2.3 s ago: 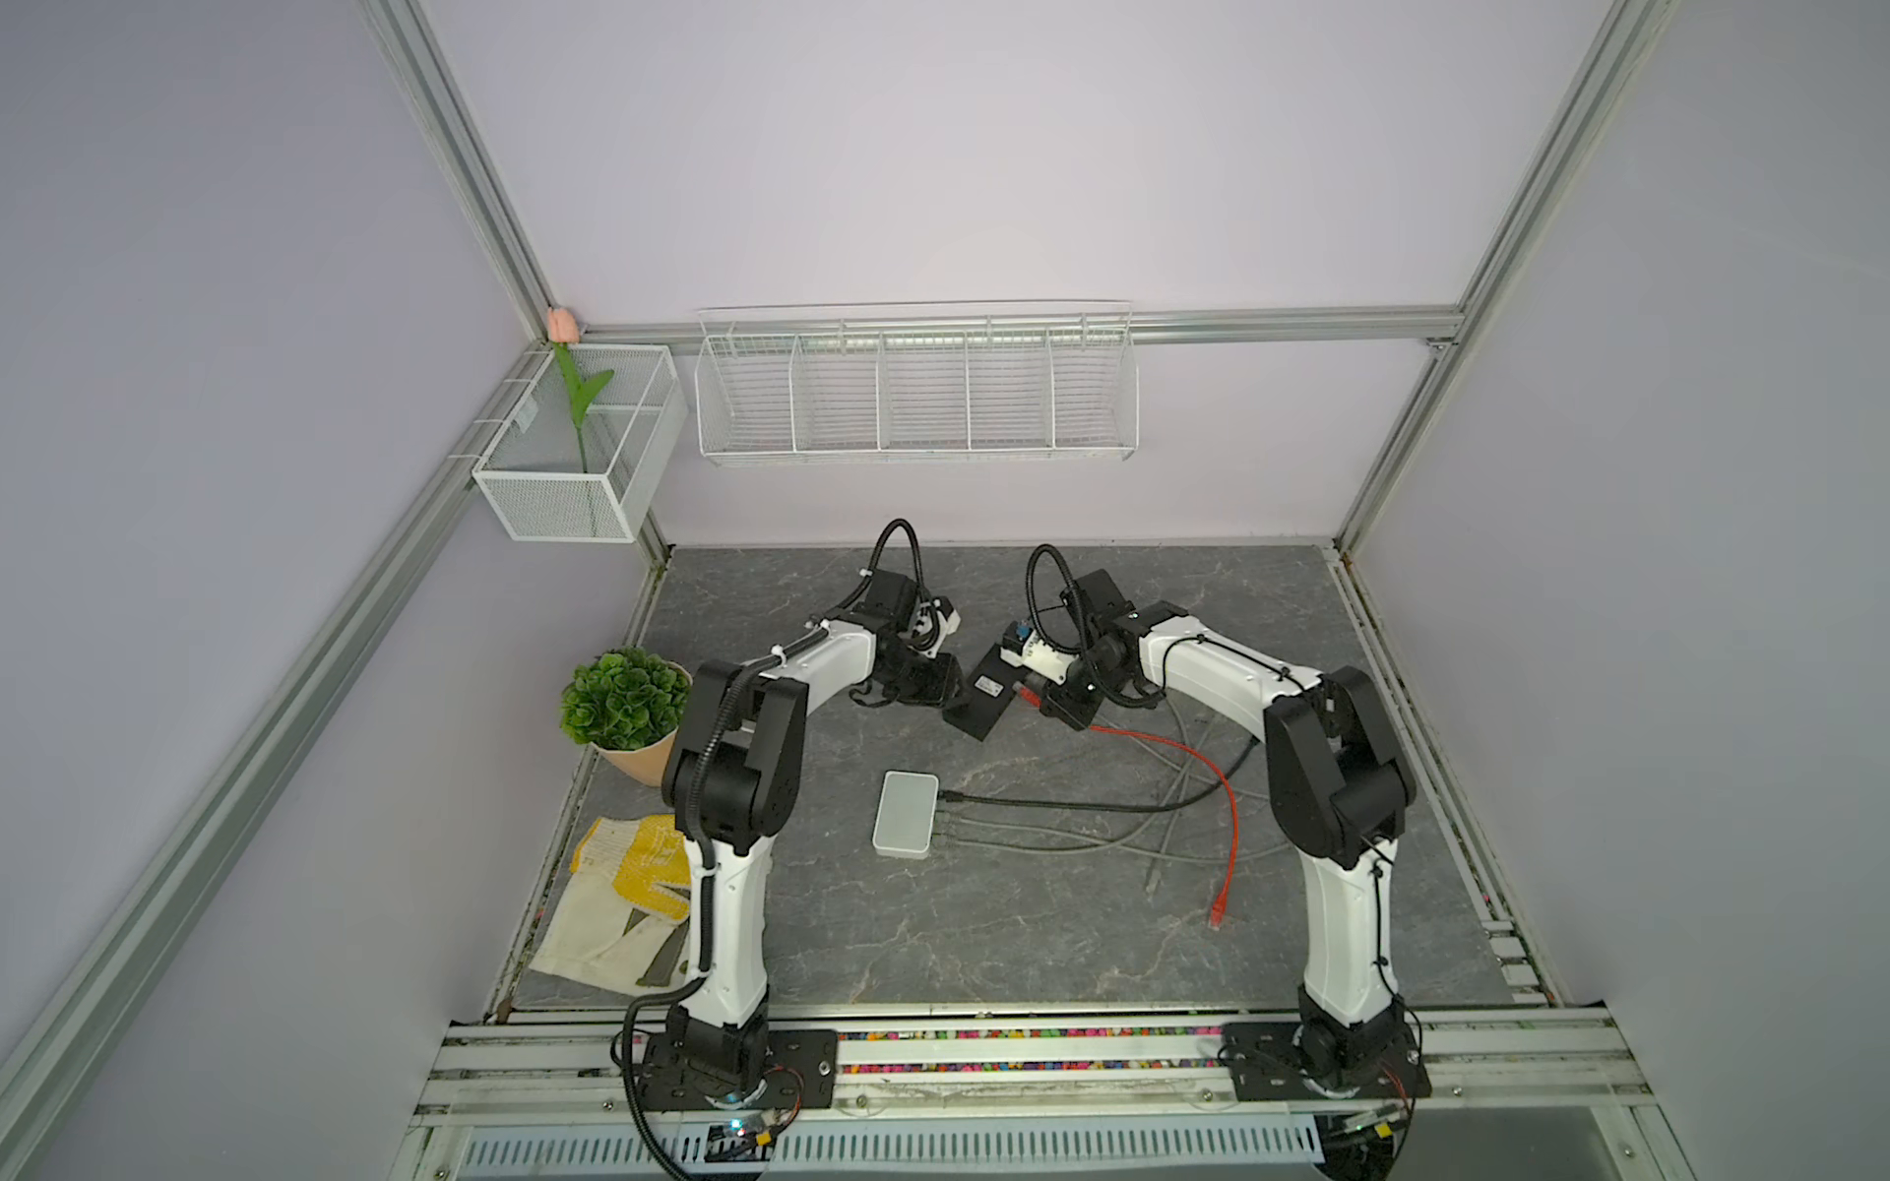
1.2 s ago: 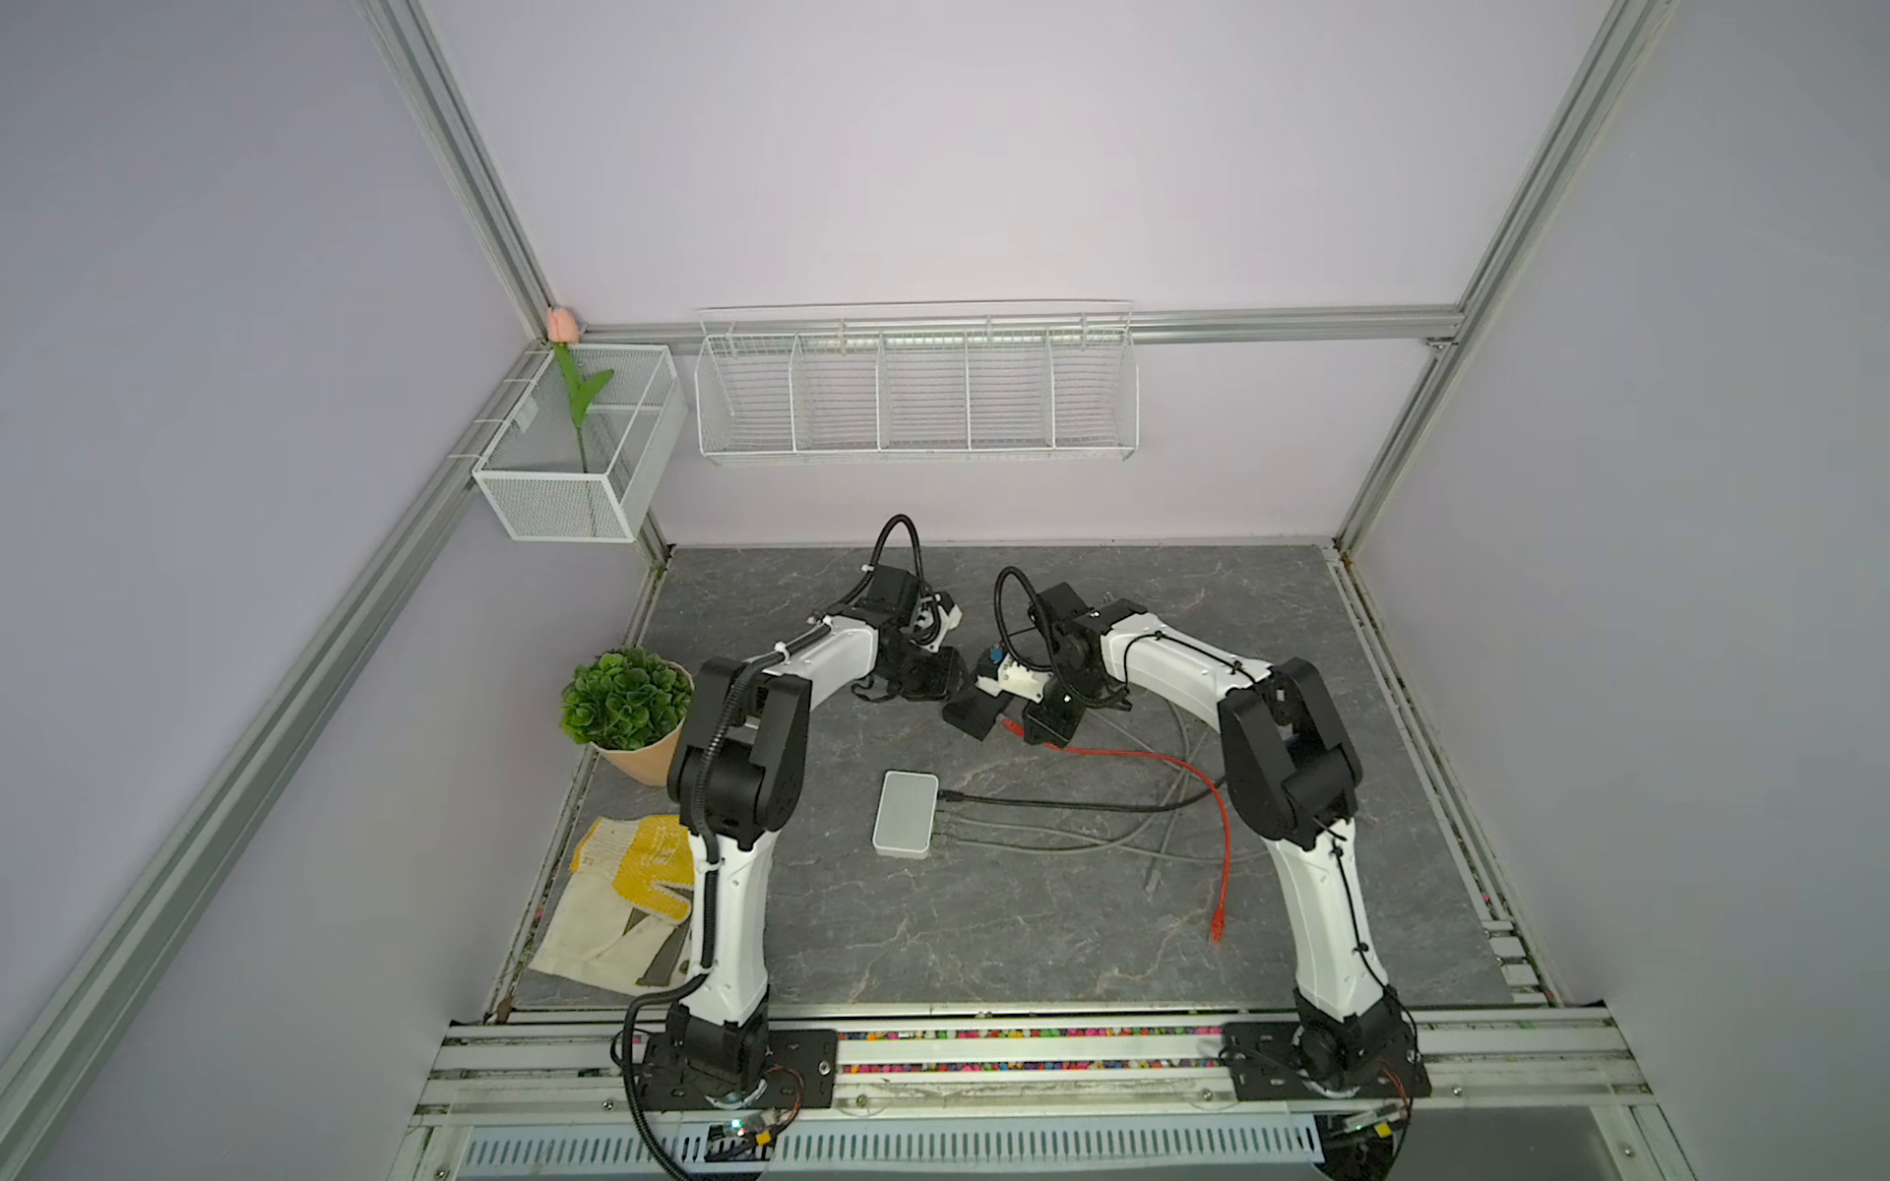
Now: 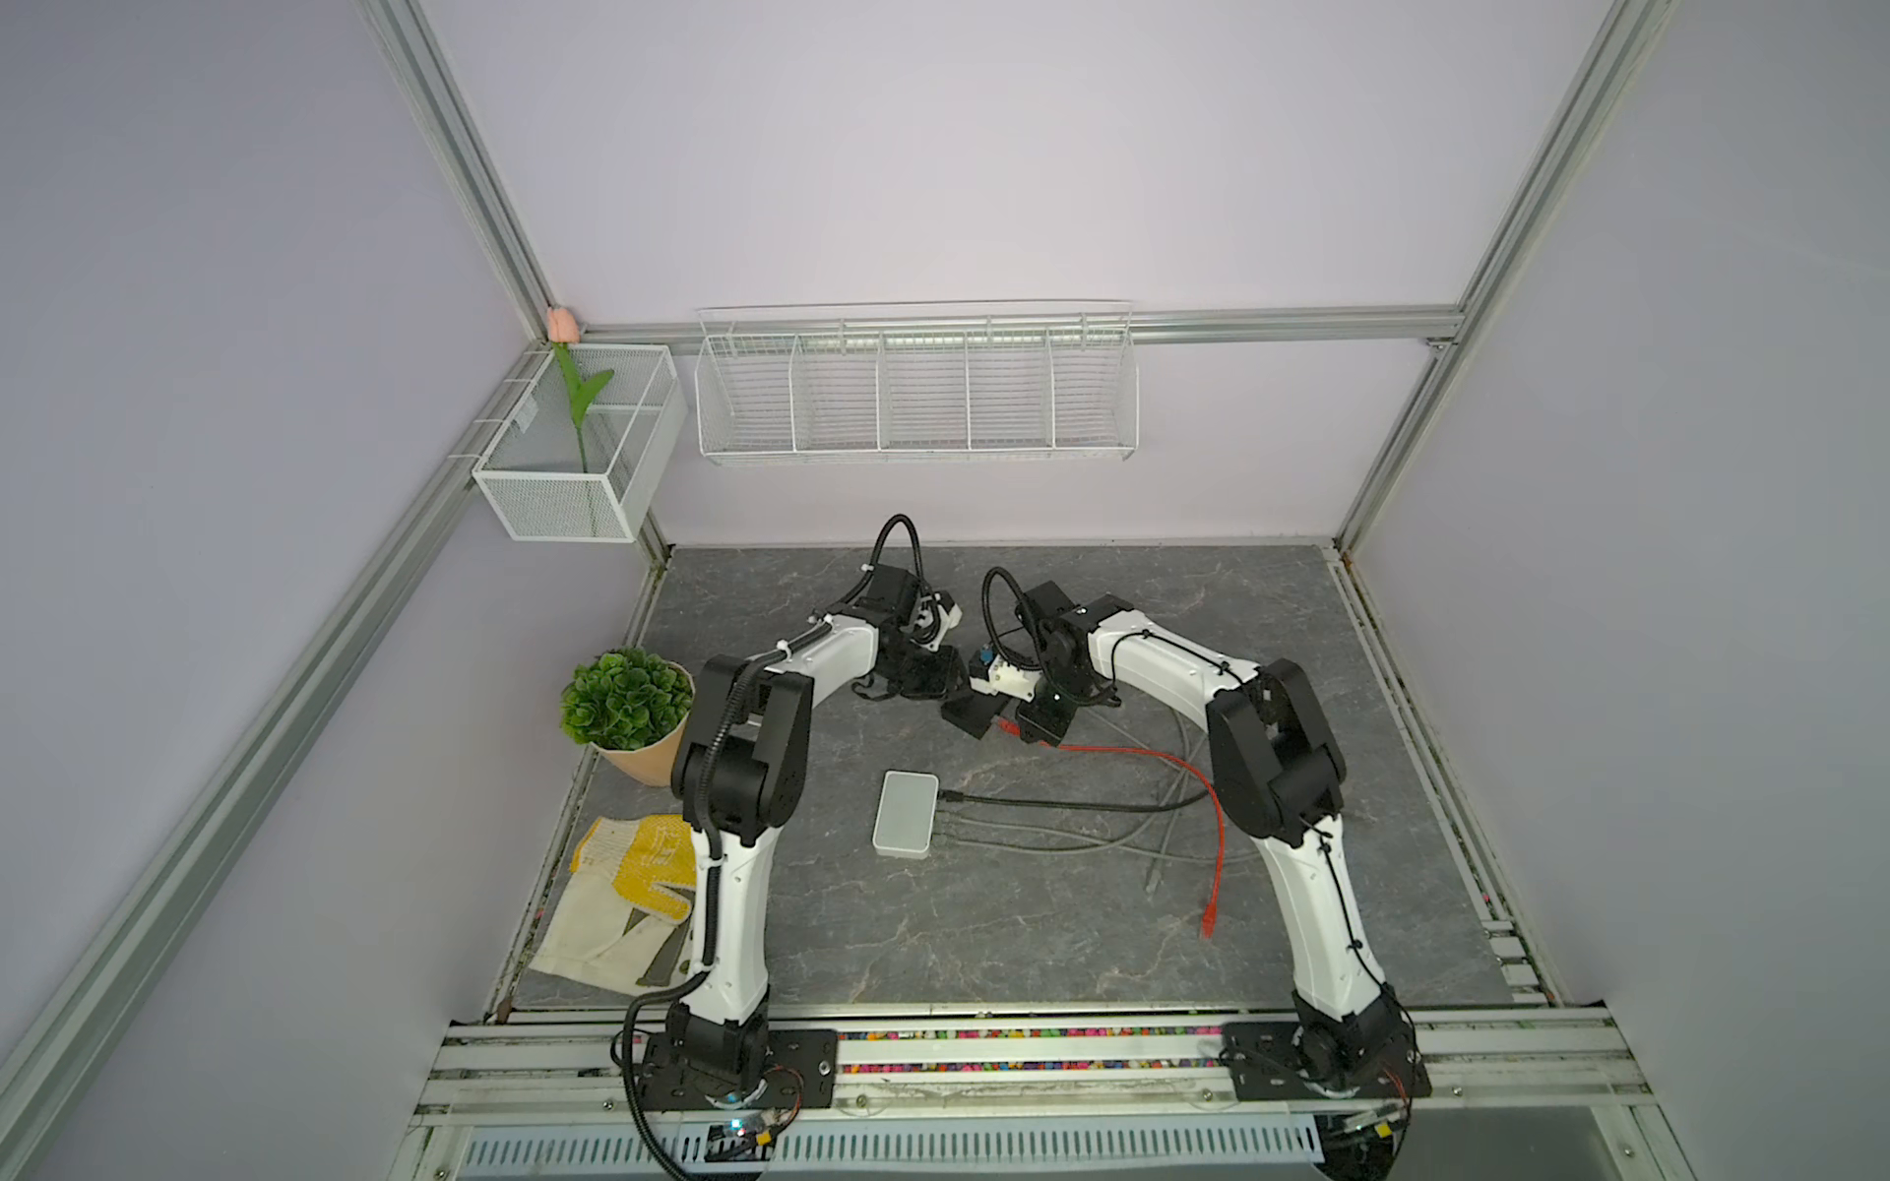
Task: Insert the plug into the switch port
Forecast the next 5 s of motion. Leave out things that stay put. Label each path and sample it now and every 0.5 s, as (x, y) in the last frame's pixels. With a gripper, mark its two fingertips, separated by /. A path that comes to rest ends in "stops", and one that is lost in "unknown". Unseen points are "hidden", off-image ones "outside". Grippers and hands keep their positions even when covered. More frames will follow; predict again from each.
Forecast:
red ethernet cable: (1184, 762) (1184, 762) (1182, 767) (1173, 771) (1168, 778) (1171, 782) (1156, 805) (1115, 831) (1104, 800) (1101, 741) (1107, 665)
robot's left gripper: (958, 691)/(975, 691) (959, 691)/(975, 692) (960, 688)/(976, 689) (961, 684)/(977, 685) (961, 681)/(977, 683) (957, 683)/(976, 684) (903, 638)/(928, 636) (906, 651)/(934, 655) (910, 647)/(938, 652) (940, 672)/(976, 690) (1034, 722)/(1073, 753)
robot's right gripper: (1027, 739)/(1028, 737) (1026, 740)/(1027, 737) (1022, 738)/(1024, 736) (1020, 739)/(1022, 737) (1014, 739)/(1017, 737) (1017, 736)/(1019, 735) (1032, 729)/(1033, 726) (1064, 775)/(1061, 770) (1066, 773)/(1062, 769) (1103, 667)/(1101, 663) (1104, 601)/(1101, 597)

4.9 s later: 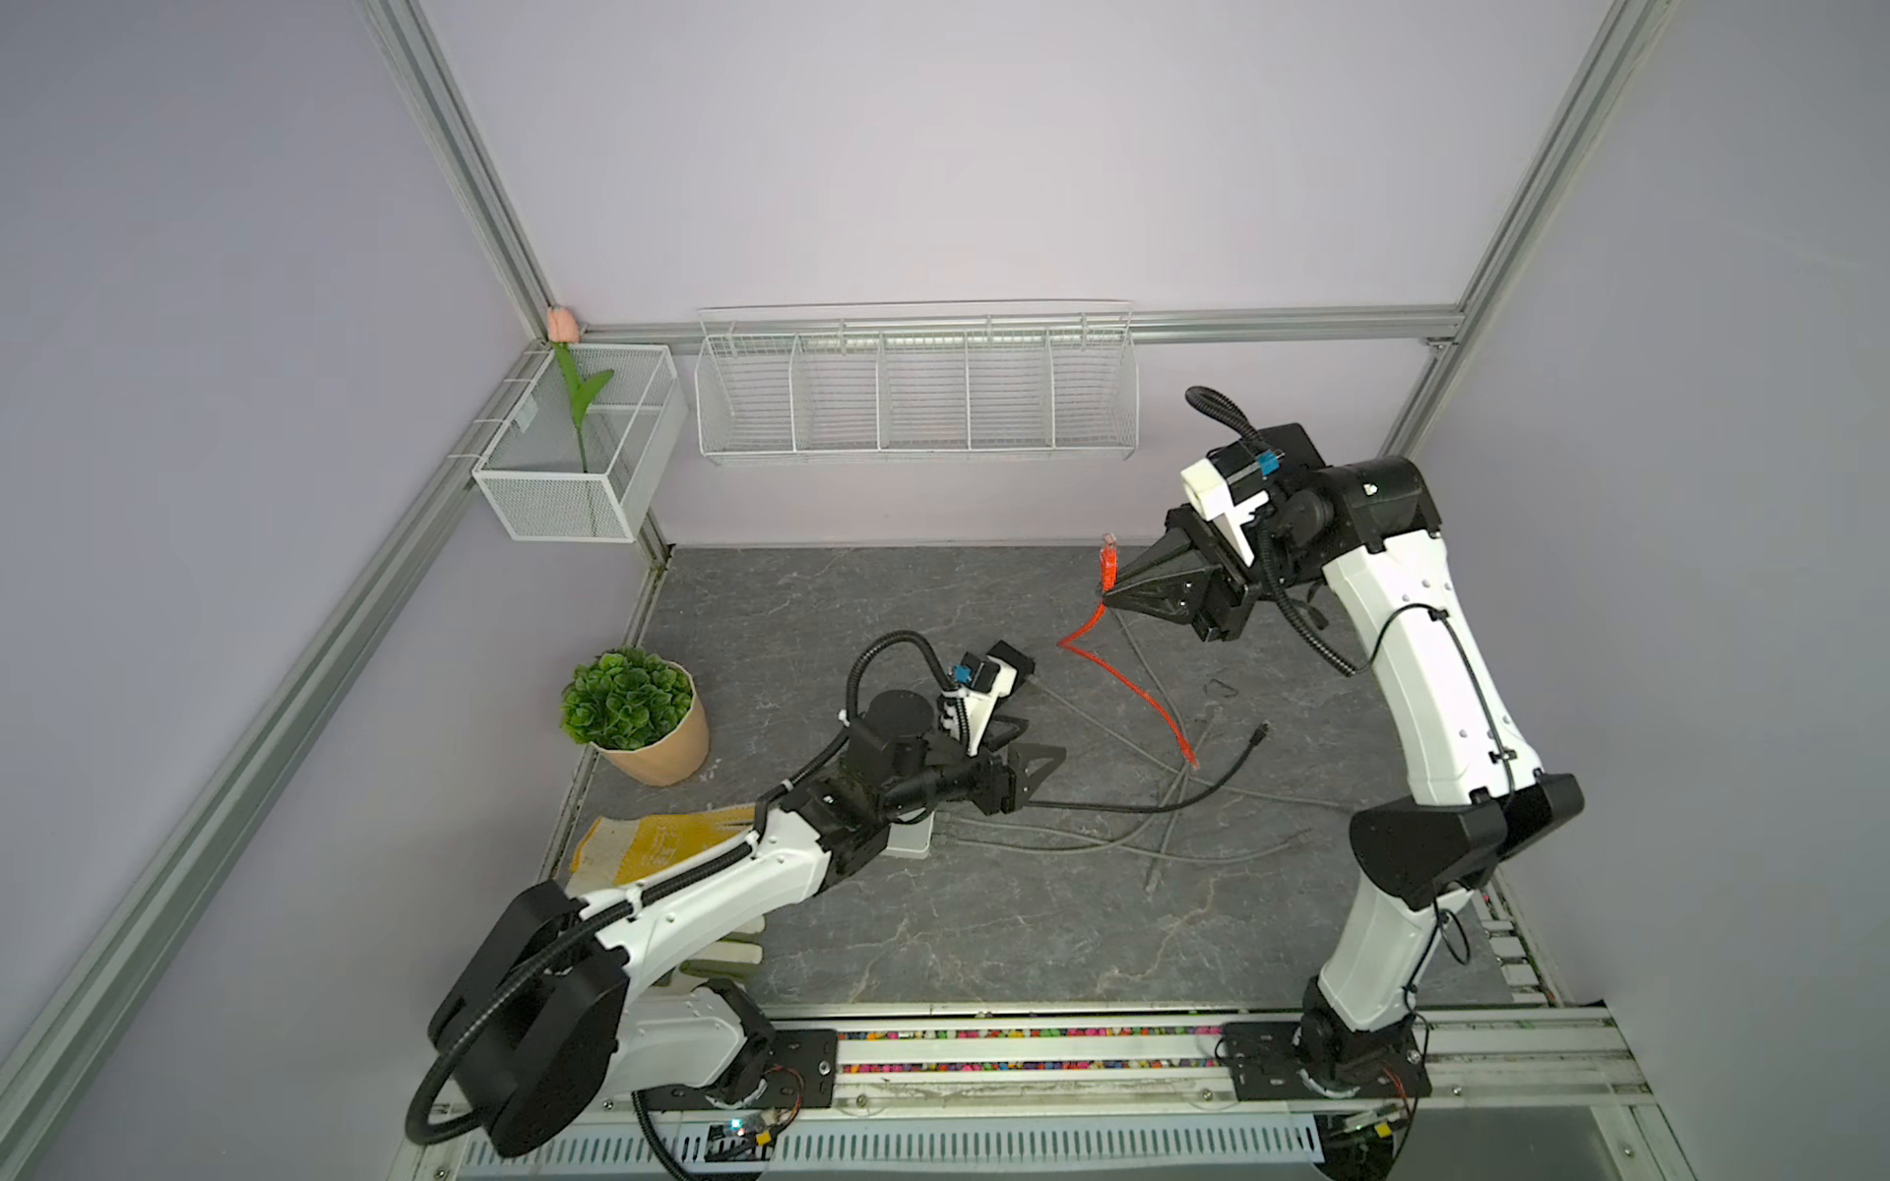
red ethernet cable: (1107, 667) (1105, 652) (1118, 658) (1122, 665) (1118, 666) (1112, 665) (1084, 638) (1108, 633) (1094, 635) (1054, 629) (1035, 609)
robot's left gripper: (1024, 724)/(1061, 753) (1089, 673)/(1137, 713) (1085, 660)/(1132, 693) (1098, 654)/(1142, 685) (1114, 638)/(1153, 663) (1146, 644)/(1149, 647) (1114, 654)/(1118, 658) (1111, 681)/(1116, 685) (1082, 694)/(1086, 697) (1067, 689)/(1070, 690) (1009, 669)/(1013, 670)
robot's right gripper: (1103, 601)/(1100, 598) (1107, 606)/(1104, 602) (1115, 604)/(1113, 600) (1125, 601)/(1121, 596) (1124, 602)/(1120, 597) (1129, 600)/(1124, 592) (1056, 557)/(1103, 501) (1223, 594)/(1306, 574) (1184, 704)/(1258, 660) (1123, 795)/(1176, 706) (1122, 882)/(1138, 775)

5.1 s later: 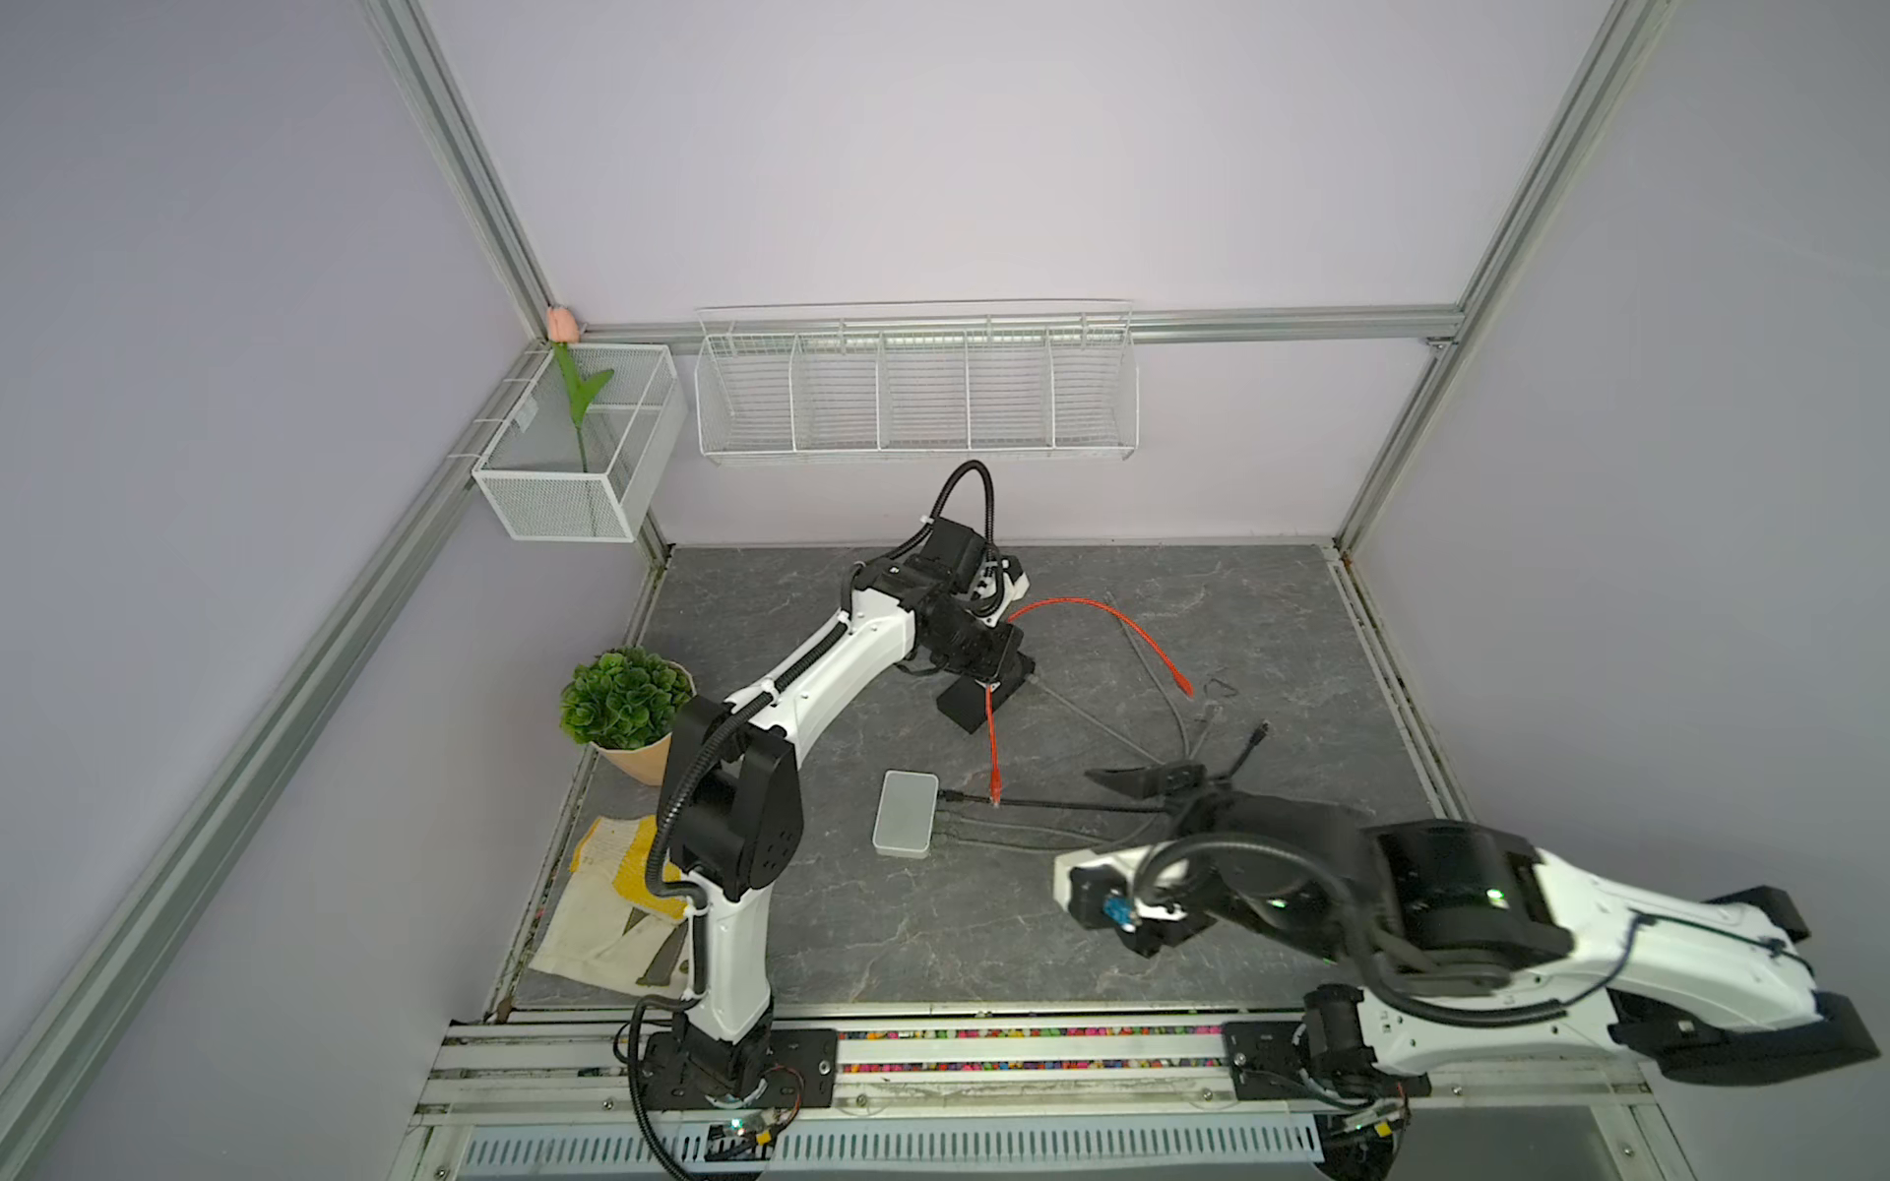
red ethernet cable: (1031, 605) (1063, 653) (1067, 671) (1076, 684) (1114, 724) (1193, 769) (1202, 788) (1189, 789) (1178, 785) (1171, 801) (1168, 812)
robot's left gripper: (1016, 671)/(1020, 672) (1036, 710)/(1041, 713) (1040, 725)/(1044, 727) (1046, 735)/(1051, 738) (1008, 691)/(1068, 725) (888, 641)/(931, 641) (961, 695)/(989, 692) (993, 704)/(1011, 701) (1010, 692)/(1018, 690) (1013, 688)/(1019, 688) (1027, 686)/(1031, 689)
robot's right gripper: (1086, 873)/(1092, 775) (1035, 866)/(1002, 791) (1015, 854)/(986, 808) (1005, 826)/(988, 799) (996, 803)/(994, 800) (1027, 754)/(1027, 751) (1043, 723)/(1044, 720) (1036, 709)/(1038, 706) (1041, 700)/(1043, 697) (1031, 737)/(1055, 681) (1099, 682)/(1126, 629)

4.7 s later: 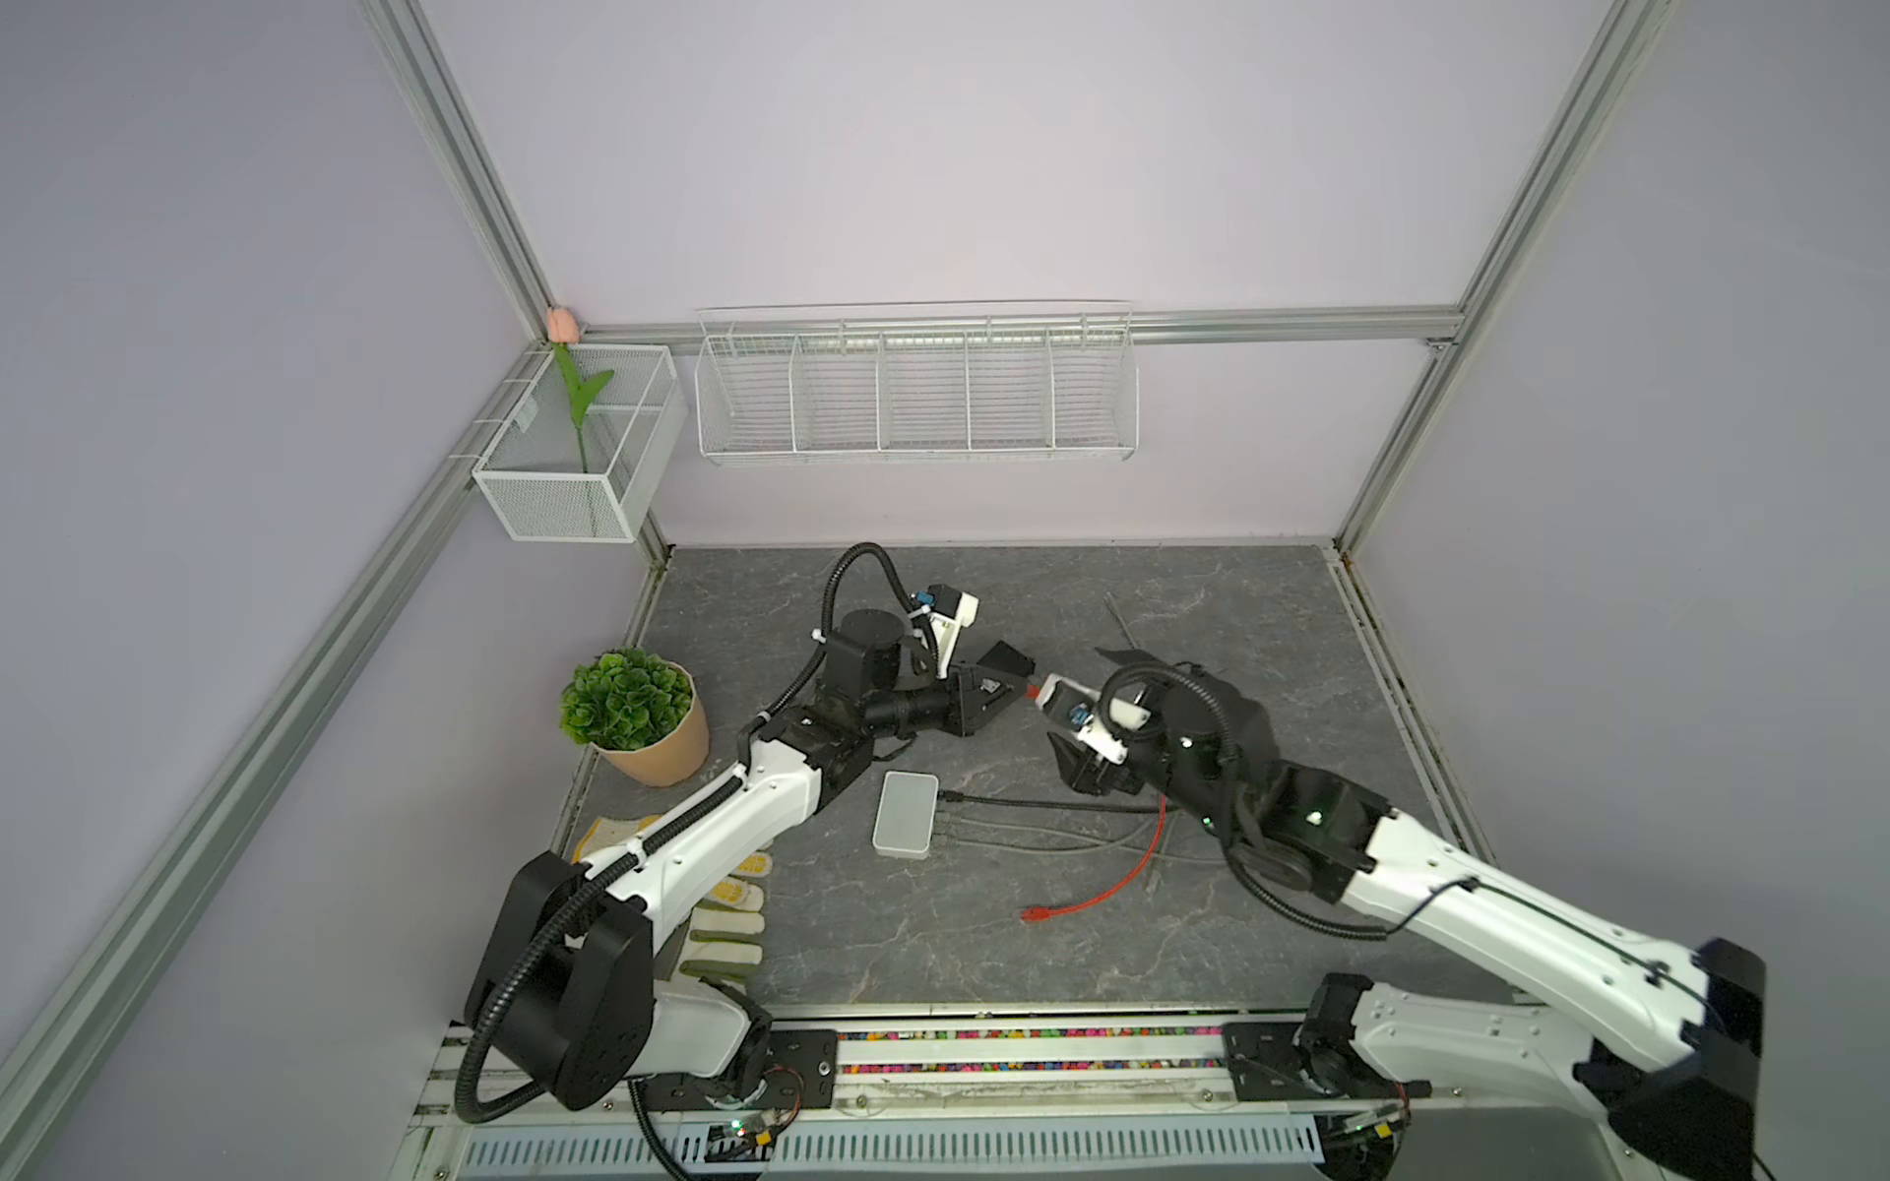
red ethernet cable: (1167, 809) (1169, 814) (1170, 817) (1170, 818) (1166, 821) (1163, 824) (1162, 824) (1159, 824) (1152, 827) (1132, 837) (1111, 841)
robot's left gripper: (1015, 683)/(1021, 684) (1032, 685)/(1036, 689) (1036, 692)/(1039, 696) (1036, 694)/(1039, 698) (1035, 698)/(1038, 703) (1034, 700)/(1038, 705) (1035, 702)/(1038, 706) (1035, 698)/(1038, 703) (928, 636)/(964, 642) (906, 664)/(935, 660) (930, 673)/(955, 670)
robot's right gripper: (1053, 730)/(1098, 653) (1076, 722)/(1092, 682) (1080, 733)/(1093, 700) (1059, 737)/(1069, 710) (1060, 732)/(1068, 710) (1064, 726)/(1068, 714) (1063, 728)/(1070, 710) (1064, 724)/(1067, 717) (1068, 700)/(1070, 697) (1045, 731)/(1046, 729) (1032, 743)/(1033, 741)

